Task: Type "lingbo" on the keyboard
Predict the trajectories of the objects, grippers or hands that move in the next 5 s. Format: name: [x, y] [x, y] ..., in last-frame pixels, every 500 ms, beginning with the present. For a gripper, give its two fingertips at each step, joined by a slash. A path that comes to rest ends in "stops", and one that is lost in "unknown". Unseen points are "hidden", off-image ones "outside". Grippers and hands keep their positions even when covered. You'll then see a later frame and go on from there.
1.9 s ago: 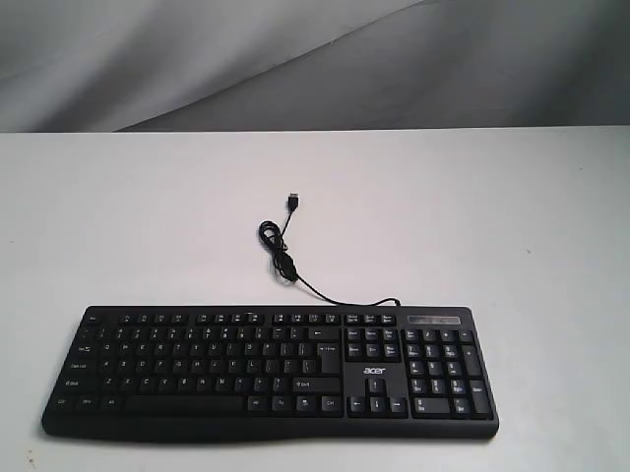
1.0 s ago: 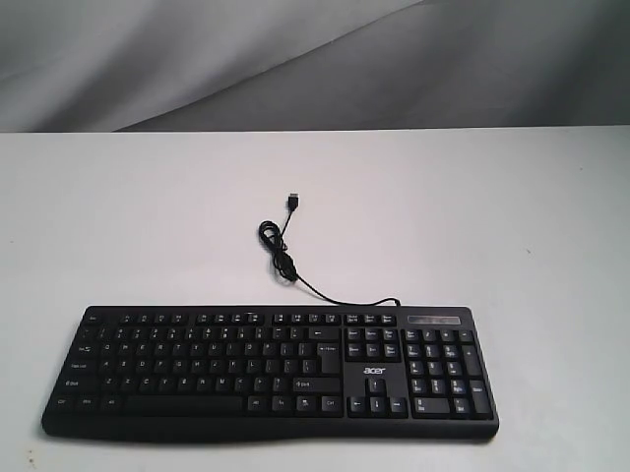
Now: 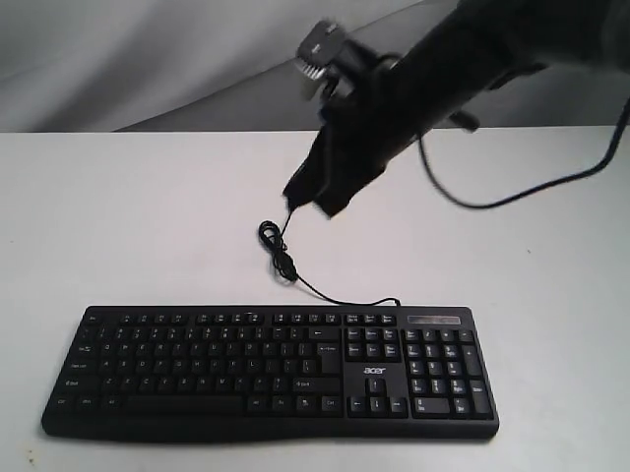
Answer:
robot's right gripper: [294, 192]/[294, 192] [226, 318]/[226, 318] [236, 355]/[236, 355] [240, 360]/[240, 360] [240, 362]/[240, 362] [233, 346]/[233, 346] [214, 333]/[214, 333] [219, 341]/[219, 341] [220, 345]/[220, 345] [221, 347]/[221, 347] [186, 372]/[186, 372]

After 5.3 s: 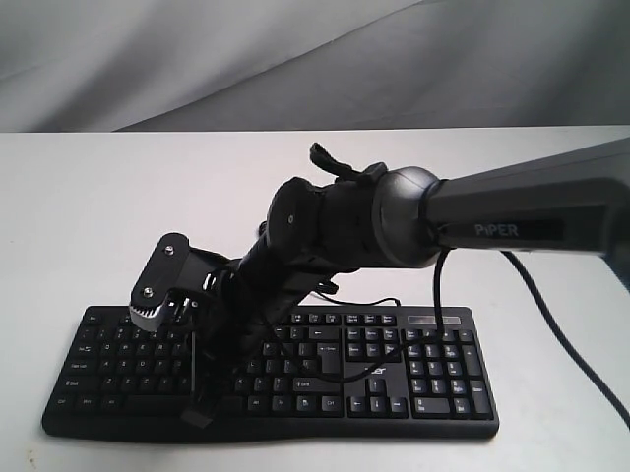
robot's right gripper: [187, 371]/[187, 371] [192, 378]/[192, 378] [195, 385]/[195, 385] [170, 353]/[170, 353] [164, 359]/[164, 359] [164, 360]/[164, 360] [168, 365]/[168, 365] [167, 369]/[167, 369] [173, 380]/[173, 380] [179, 342]/[179, 342] [230, 335]/[230, 335]

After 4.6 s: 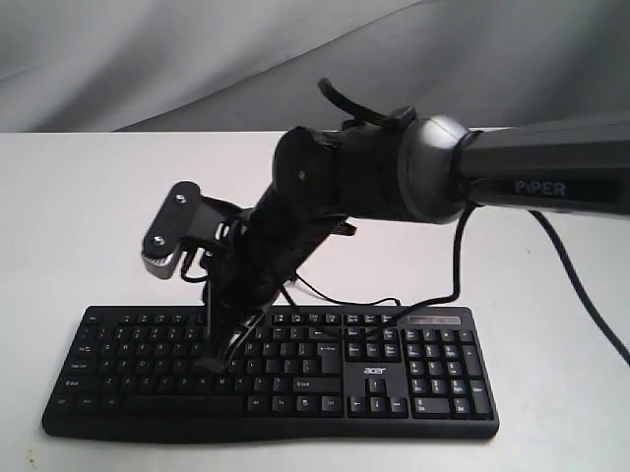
robot's right gripper: [202, 321]/[202, 321] [232, 339]/[232, 339] [240, 345]/[240, 345] [243, 350]/[243, 350] [230, 287]/[230, 287] outside outside outside outside outside outside

